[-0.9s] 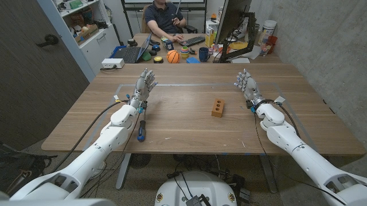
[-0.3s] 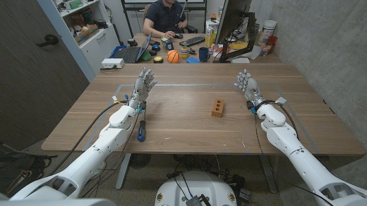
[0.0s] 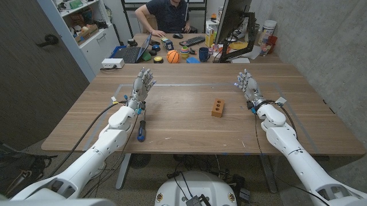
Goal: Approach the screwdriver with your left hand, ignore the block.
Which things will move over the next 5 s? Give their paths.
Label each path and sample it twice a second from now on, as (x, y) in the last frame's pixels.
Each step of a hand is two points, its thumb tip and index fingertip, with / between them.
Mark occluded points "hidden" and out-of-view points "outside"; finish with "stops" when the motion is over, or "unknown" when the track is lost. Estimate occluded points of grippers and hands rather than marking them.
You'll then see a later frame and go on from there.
left hand: (155, 81)/(150, 69) (149, 78)/(143, 65) (141, 74)/(135, 60) (133, 64)/(129, 53) (135, 61)/(130, 49) (147, 66)/(140, 48) (158, 77)/(152, 54) (163, 90)/(157, 64) (161, 101)/(157, 74) (159, 109)/(157, 83) (156, 116)/(156, 91)

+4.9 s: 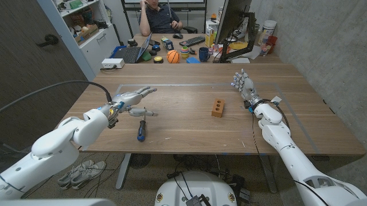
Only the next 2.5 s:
left hand: (157, 114)/(157, 89) (153, 120)/(156, 96) (147, 124)/(154, 102) (146, 126)/(152, 106) (145, 127)/(151, 108) (145, 127)/(151, 109)

